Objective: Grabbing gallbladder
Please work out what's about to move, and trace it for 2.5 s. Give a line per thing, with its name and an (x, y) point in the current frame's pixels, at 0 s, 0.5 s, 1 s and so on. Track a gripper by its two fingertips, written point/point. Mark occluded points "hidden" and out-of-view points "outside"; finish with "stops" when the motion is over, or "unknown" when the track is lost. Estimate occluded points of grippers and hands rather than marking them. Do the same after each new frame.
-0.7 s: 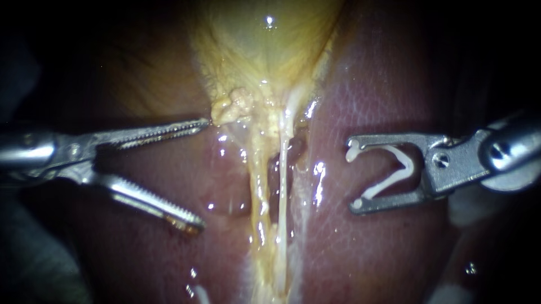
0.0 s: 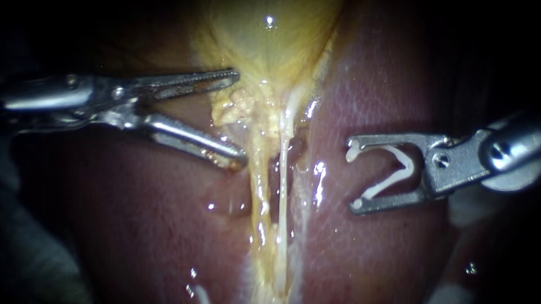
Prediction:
left gripper: (239, 75)/(245, 163) (249, 83)/(254, 140) (256, 98)/(256, 111) (246, 83)/(246, 94) (225, 65)/(224, 77) (211, 53)/(209, 65)

